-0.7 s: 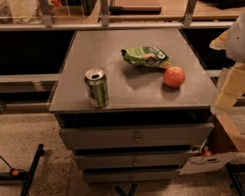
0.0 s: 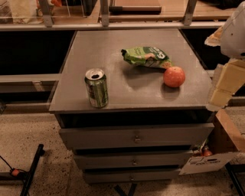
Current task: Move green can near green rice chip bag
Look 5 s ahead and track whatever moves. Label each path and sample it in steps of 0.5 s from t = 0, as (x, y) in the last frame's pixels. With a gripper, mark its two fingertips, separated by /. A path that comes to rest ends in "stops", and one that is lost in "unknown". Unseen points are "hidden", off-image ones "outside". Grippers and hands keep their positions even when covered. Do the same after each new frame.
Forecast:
robot gripper with yellow fingers: (212, 108)/(207, 42) (181, 96)/(176, 39) (151, 84)/(145, 35) (129, 87)/(126, 40) (112, 94)/(109, 48) (97, 99)/(95, 55) (94, 100)/(91, 56) (95, 98)/(93, 58) (100, 96)/(98, 63) (105, 89)/(102, 77) (104, 88)/(102, 77)

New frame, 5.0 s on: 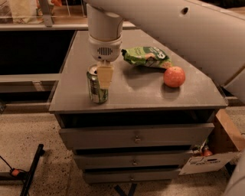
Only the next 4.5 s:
green soda can: (98, 83) (97, 84) (99, 80) (103, 71) (113, 57) (116, 58) (118, 59) (120, 60) stops
robot gripper with yellow fingers: (104, 88)/(102, 77) (104, 88)/(102, 77) (105, 84)/(103, 73) (109, 75)/(107, 64) (118, 60)/(116, 50) (121, 61)/(119, 51) (124, 63)/(122, 52) (125, 65)/(123, 51) (122, 71)/(121, 43) (125, 69)/(124, 35)

